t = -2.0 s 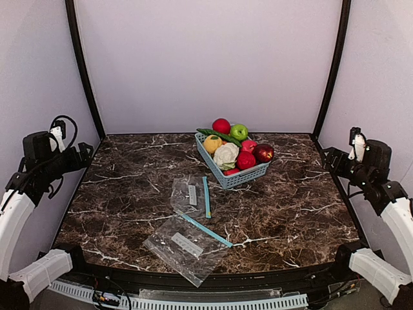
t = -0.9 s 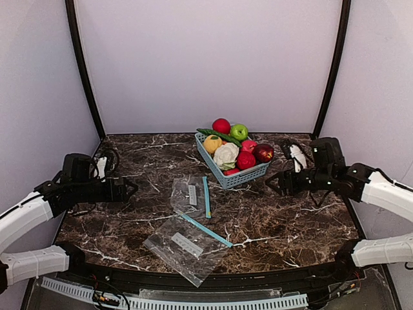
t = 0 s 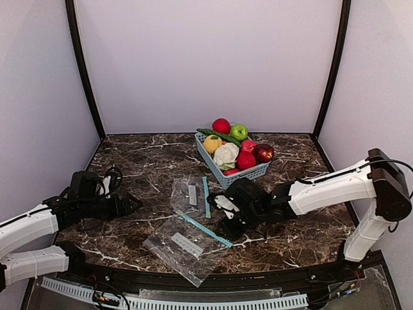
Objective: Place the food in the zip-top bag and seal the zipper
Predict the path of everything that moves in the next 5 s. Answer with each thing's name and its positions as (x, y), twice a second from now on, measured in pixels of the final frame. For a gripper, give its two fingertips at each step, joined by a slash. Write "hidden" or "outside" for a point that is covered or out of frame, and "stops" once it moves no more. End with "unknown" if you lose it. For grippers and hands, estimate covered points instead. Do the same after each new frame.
robot's left gripper: (127, 210)/(142, 204) (127, 210)/(142, 204) (127, 210)/(142, 204) (128, 211)/(142, 204) (128, 211)/(142, 204) (127, 206)/(141, 199) (134, 188)/(147, 182) (141, 228)/(155, 223) (141, 247)/(154, 242) (137, 251)/(147, 247) (140, 253)/(149, 249)
robot's right gripper: (216, 234)/(223, 228) (216, 237)/(220, 233) (215, 239)/(218, 236) (216, 238)/(219, 235) (216, 236)/(216, 236) (209, 233)/(209, 233) (207, 207)/(207, 207) (209, 226)/(216, 219) (208, 228)/(216, 221) stops

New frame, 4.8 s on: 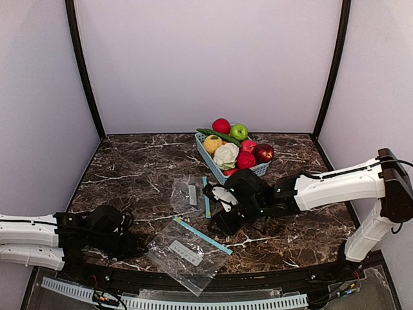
large clear zip-top bag: (187, 255) (188, 255) (190, 255) (194, 241) (199, 232) (202, 232) (204, 235) (204, 225) (222, 199) (223, 196) (217, 201)
robot's left gripper: (139, 254)/(147, 250) (143, 253)/(149, 250) (145, 249)/(145, 249) (158, 219)/(158, 219) (178, 202)/(178, 202) (180, 207)/(180, 207) (182, 208)/(182, 208) (179, 196)/(179, 196) (160, 162)/(177, 170) (204, 173)/(219, 174) (215, 183)/(229, 182)
robot's right gripper: (209, 229)/(217, 222) (209, 229)/(218, 222) (211, 226)/(219, 220) (223, 209)/(235, 203) (225, 211)/(235, 205) (223, 218)/(231, 213) (222, 224)/(225, 222) (226, 219)/(226, 219) (241, 192)/(241, 192) (235, 193)/(235, 193) (227, 196)/(227, 196)

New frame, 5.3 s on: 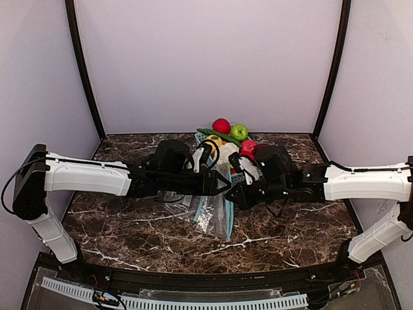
robot's left gripper: (218, 187)/(230, 186) (219, 185)/(228, 185) (223, 186)/(227, 186) (224, 185)/(224, 185) (224, 186)/(224, 186) (223, 184)/(223, 184) (213, 183)/(213, 183) (214, 185)/(226, 185) (216, 184)/(234, 184) (209, 187)/(226, 188) (215, 197)/(220, 197)
robot's right gripper: (226, 197)/(226, 196) (225, 198)/(225, 198) (224, 199)/(225, 198) (228, 193)/(237, 189) (228, 201)/(240, 198) (227, 206)/(235, 204) (232, 201)/(232, 201) (232, 198)/(232, 198) (229, 197)/(229, 197) (229, 196)/(230, 196) (233, 195)/(233, 195)

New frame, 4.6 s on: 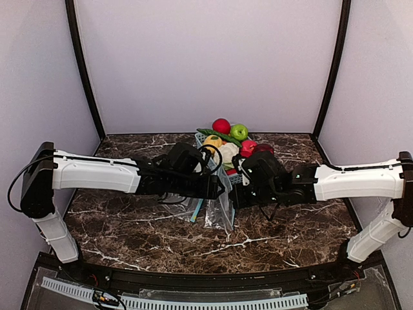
large clear zip-top bag: (219, 198) (221, 196) (226, 192) (229, 189) (228, 189) (224, 189) (217, 187) (210, 186) (208, 189) (209, 195) (213, 198)
robot's left gripper: (208, 189)/(224, 189) (216, 197)/(218, 198) (215, 189)/(215, 189) (228, 186)/(228, 186) (230, 185)/(230, 185) (210, 182)/(210, 182) (196, 179)/(196, 179) (176, 157)/(176, 157) (176, 161)/(176, 161) (187, 176)/(187, 176) (200, 190)/(200, 190)
robot's right gripper: (230, 195)/(230, 195) (235, 194)/(236, 194) (251, 187)/(253, 186) (233, 186)/(246, 185) (233, 190)/(249, 189) (243, 189)/(260, 189) (216, 192)/(239, 185) (219, 163)/(239, 156) (206, 172)/(227, 163) (196, 172)/(214, 156) (197, 163)/(218, 150)

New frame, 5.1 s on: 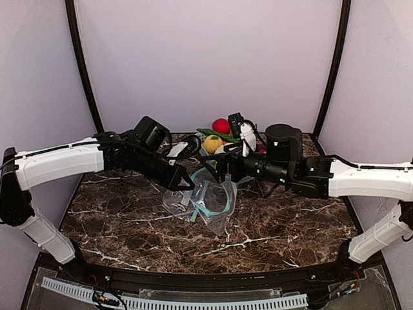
large clear zip-top bag: (214, 199) (180, 175) (154, 158) (162, 169) (166, 174) (166, 174) (173, 168) (181, 159) (191, 178) (194, 187) (194, 186)
dark red apple: (263, 153) (263, 153) (263, 153) (263, 153) (263, 153) (263, 153) (262, 143) (260, 130) (224, 156) (189, 171) (186, 178)
robot's left gripper: (193, 187)/(193, 187) (156, 156)/(156, 156) (140, 157)/(140, 157) (149, 168)/(149, 168) (152, 169)/(152, 169) (153, 170)/(153, 170) (152, 169)/(152, 169) (160, 154)/(160, 154) (176, 184)/(176, 184) (179, 181)/(179, 181) (178, 180)/(178, 180)
robot's right gripper: (201, 160)/(224, 149) (232, 145)/(256, 141) (264, 151)/(288, 153) (261, 151)/(282, 154) (258, 151)/(277, 154) (258, 151)/(272, 154) (259, 148)/(273, 151) (265, 127)/(279, 129) (220, 157)/(236, 151) (183, 186)/(201, 174) (178, 188)/(197, 179)

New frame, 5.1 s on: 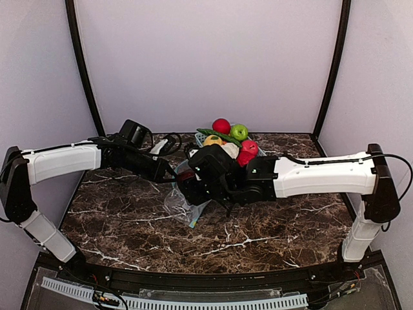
large clear zip-top bag: (194, 186) (194, 185) (194, 184) (188, 176) (177, 168) stops
dark red apple: (187, 180) (197, 183) hidden (192, 185) (178, 178) (172, 178) stops
bright red round fruit: (246, 161) (246, 161) (246, 161) hidden (246, 161) (246, 161) (246, 161) (246, 161) (246, 160) (248, 157) (251, 149)
robot's left gripper: (178, 179)/(178, 179) (179, 180)/(179, 180) (180, 180)/(180, 180) (173, 173)/(173, 173) (160, 160)/(160, 160) stops
robot's right gripper: (182, 187)/(202, 179) (192, 185)/(212, 178) (187, 185)/(213, 176) (207, 156)/(236, 147) (240, 147)/(266, 144) (246, 154)/(266, 153) (241, 161)/(258, 161) (239, 158)/(255, 158) (241, 158)/(254, 158) (245, 153)/(257, 153) (249, 143)/(261, 144)

